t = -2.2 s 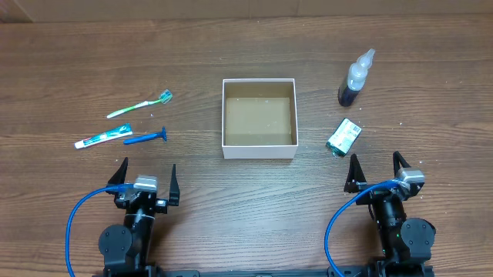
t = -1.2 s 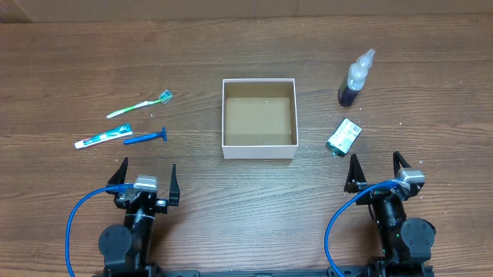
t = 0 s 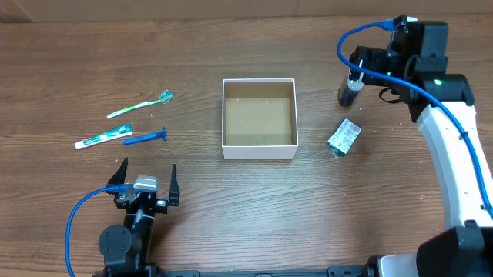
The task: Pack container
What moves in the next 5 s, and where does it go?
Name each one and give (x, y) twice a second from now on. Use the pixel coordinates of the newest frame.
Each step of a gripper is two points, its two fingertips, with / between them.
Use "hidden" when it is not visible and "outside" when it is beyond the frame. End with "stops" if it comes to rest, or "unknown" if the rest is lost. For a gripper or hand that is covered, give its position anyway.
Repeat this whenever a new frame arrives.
clear pump bottle with dark liquid: (355, 79) (355, 79) (355, 79) (366, 71) (279, 97) (247, 103) stops
robot's right gripper: (351, 59)/(389, 64) (347, 63)/(377, 67) (354, 60)/(365, 62) (376, 48)/(383, 49) (296, 73)/(303, 75) (251, 80)/(257, 81) (248, 79)/(255, 80) (236, 83)/(253, 84) (262, 63)/(288, 64) (336, 116)/(358, 131) (333, 133)/(351, 144)

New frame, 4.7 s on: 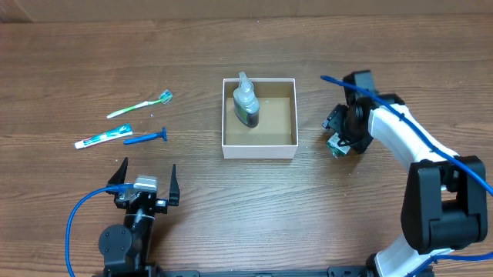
green and white soap packet: (344, 137) (344, 138) (296, 114) (275, 107) (273, 108) (279, 114) (280, 113) (280, 113) (274, 115) stops
robot's right gripper: (331, 127)/(352, 142) (336, 134)/(350, 143) (298, 90)/(315, 91) (266, 114)/(282, 113) (266, 109)/(281, 107) (267, 106)/(291, 104) (337, 67)/(376, 77) (315, 137)/(349, 147) (311, 125)/(345, 133) (302, 97)/(335, 98) (292, 99)/(324, 97)

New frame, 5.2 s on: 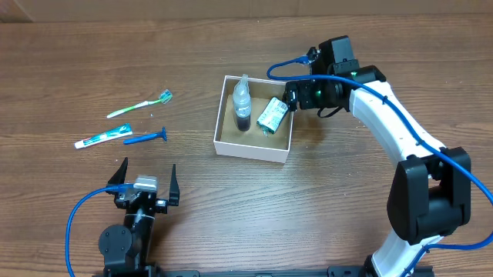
teal and white toothpaste tube: (104, 136) (104, 136) (104, 136) (104, 136) (104, 136) (104, 136) (104, 136) (104, 136) (104, 136) (125, 110) (152, 77)
robot's left gripper: (129, 160)/(172, 165) (129, 160)/(172, 165) (129, 160)/(172, 165) (129, 160)/(172, 165) (111, 171)/(159, 172) (136, 167)/(171, 153) (88, 168)/(96, 136) (83, 147)/(90, 118) (102, 152)/(110, 132) (102, 145)/(108, 132) (121, 135)/(122, 133)
robot's right gripper: (285, 99)/(316, 96) (302, 82)/(335, 87) (296, 88)/(328, 91) (290, 90)/(322, 89) (367, 79)/(402, 91) stops

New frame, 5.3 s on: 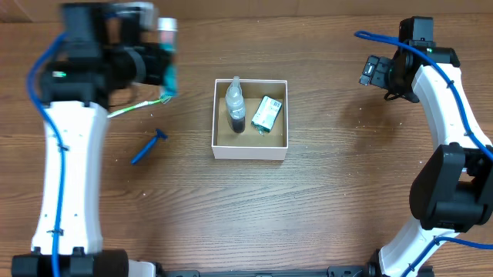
teal and white toothpaste tube: (168, 58) hidden (250, 150) stops
green and white toothbrush: (140, 105) (140, 105) (140, 105) (140, 105) (140, 105) (140, 105) (154, 105) (208, 95) (252, 99) (250, 131) (250, 144)
robot's left gripper: (159, 59)/(162, 59) (261, 116)/(261, 116) (253, 131)/(255, 149) (231, 73)/(244, 99) (134, 84)/(154, 90) (139, 101)/(157, 108) (143, 111)/(143, 111) (164, 58)/(164, 58) (249, 101)/(249, 101) (250, 127)/(250, 128) (253, 122)/(253, 142)

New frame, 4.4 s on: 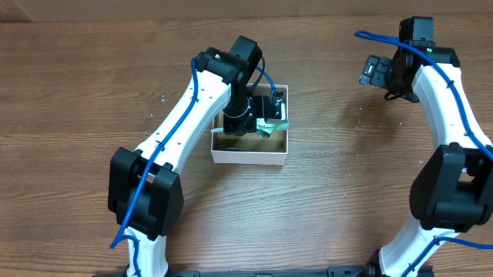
green and white toothbrush: (250, 128) (250, 144) stops
blue disposable razor: hidden hidden hidden (149, 146) (149, 146) (149, 147) (149, 144) (167, 120) (255, 108) (249, 137) (242, 142)
robot's left gripper: (248, 128)/(248, 128) (254, 119)/(255, 139) (224, 78)/(234, 108) (143, 112)/(175, 125) (138, 129)/(171, 140) (134, 142)/(167, 152) (155, 149)/(156, 149) (152, 113)/(152, 113) (266, 115)/(266, 116) (252, 129)/(254, 144) (255, 111)/(261, 148)

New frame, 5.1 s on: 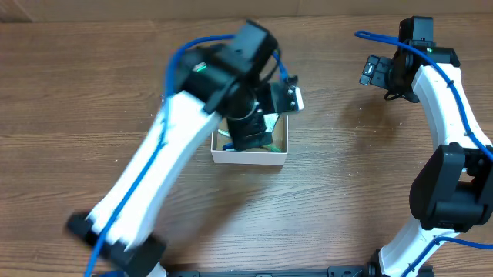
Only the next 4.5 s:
robot's left gripper: (253, 97)/(262, 140) (205, 114)/(234, 155) (133, 74)/(183, 114) (130, 137)/(178, 150) (126, 161)/(169, 163) stops
robot's right gripper: (366, 79)/(401, 91) (366, 79)/(401, 91) (366, 79)/(401, 91) (366, 78)/(401, 91) (366, 78)/(401, 91) (366, 78)/(401, 91) (379, 60)/(418, 74) (401, 65)/(457, 74) (367, 137)/(411, 133) (358, 151)/(398, 146)

